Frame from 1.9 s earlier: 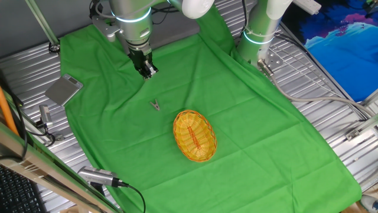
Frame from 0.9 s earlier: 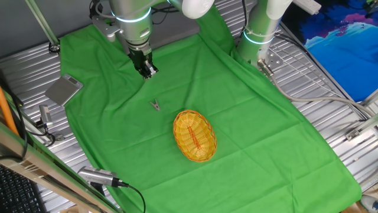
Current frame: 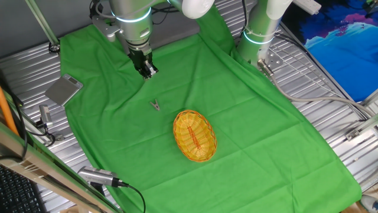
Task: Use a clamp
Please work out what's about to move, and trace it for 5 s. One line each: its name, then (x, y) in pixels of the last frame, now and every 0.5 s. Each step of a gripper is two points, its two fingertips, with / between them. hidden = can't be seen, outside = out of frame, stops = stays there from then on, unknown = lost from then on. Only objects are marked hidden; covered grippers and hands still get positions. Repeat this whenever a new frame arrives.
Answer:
gripper: (146, 79)/(146, 79) (146, 78)/(146, 78) (146, 80)/(146, 80) (142, 87)/(142, 87) (136, 95)/(136, 95) (135, 102)/(135, 102) (132, 103)/(132, 103) stops

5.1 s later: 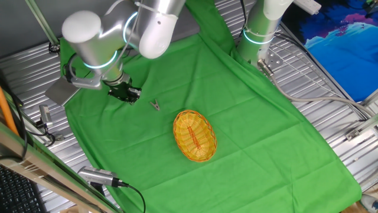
gripper: (132, 103)/(132, 103) (132, 103)/(132, 103) (132, 103)/(132, 103) (132, 103)/(132, 103) (132, 103)/(132, 103) (132, 103)/(132, 103) (132, 103)/(132, 103) (132, 103)/(132, 103) (133, 103)/(133, 103) (146, 103)/(142, 104) (158, 100)/(146, 104)

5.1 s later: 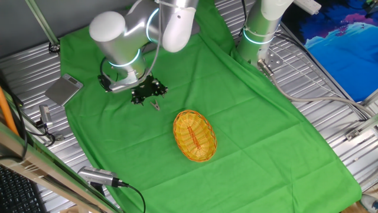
gripper: (160, 98)/(145, 104) (164, 94)/(143, 104) (164, 97)/(146, 105) (164, 96)/(147, 104) (162, 98)/(148, 105) (162, 98)/(149, 104) (160, 99)/(151, 103) (160, 99)/(151, 103) (158, 100)/(153, 102) (155, 99)/(153, 100) (155, 98)/(152, 99)

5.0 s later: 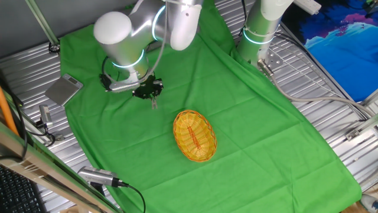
small gray spring clamp: (154, 103) (158, 107) (163, 109) (169, 109) (172, 110) (174, 111) stops
gripper: (155, 98)/(152, 99) (158, 101)/(155, 101) (163, 103)/(161, 103) (169, 102)/(167, 103) (173, 104)/(171, 104) stops

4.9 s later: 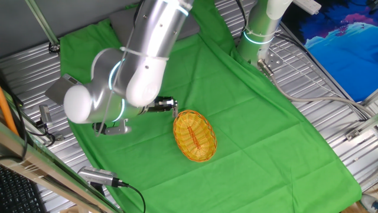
small gray spring clamp: (175, 111) (175, 111) (177, 110) (178, 110) (179, 109) (177, 108) (178, 108) (181, 107) (182, 108) stops
gripper: (175, 104)/(173, 105) (175, 105)/(173, 105) (175, 105)/(172, 105) (177, 104)/(175, 104) (180, 103)/(177, 104) (178, 101)/(175, 102) (178, 101)/(176, 101) (181, 100)/(179, 100) (183, 100)/(181, 101) (183, 101)/(181, 101) (184, 98)/(182, 98)

